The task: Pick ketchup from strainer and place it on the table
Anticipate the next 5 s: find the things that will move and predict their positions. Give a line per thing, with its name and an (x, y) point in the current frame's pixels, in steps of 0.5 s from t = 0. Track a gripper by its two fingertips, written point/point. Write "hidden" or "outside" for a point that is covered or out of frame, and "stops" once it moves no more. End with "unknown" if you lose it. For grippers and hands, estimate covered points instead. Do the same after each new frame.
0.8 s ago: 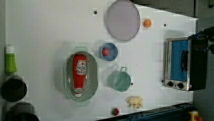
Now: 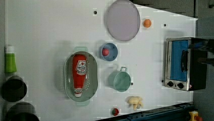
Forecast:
red ketchup bottle: (79, 74) (79, 74) (79, 74) (79, 74) (79, 74) (79, 74) (86, 73) (103, 68) (120, 56) (156, 41) (159, 48)
black robot gripper: (189, 46)/(198, 60) (134, 65)/(145, 73) (102, 75)/(116, 81) (83, 73)/(98, 75) (73, 71)/(88, 73) (74, 71)/(86, 73) (81, 70)/(93, 72) (96, 65)/(111, 68) (114, 53)/(127, 56) (152, 38)/(161, 42) (155, 46)/(164, 50)

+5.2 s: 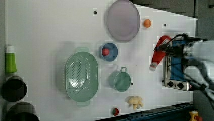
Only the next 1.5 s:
red ketchup bottle: (161, 51) (149, 58) (142, 62) (138, 64)
black robot gripper: (156, 49)/(166, 53) (145, 56)/(154, 59) (148, 54)/(158, 59) (164, 43)/(173, 53)

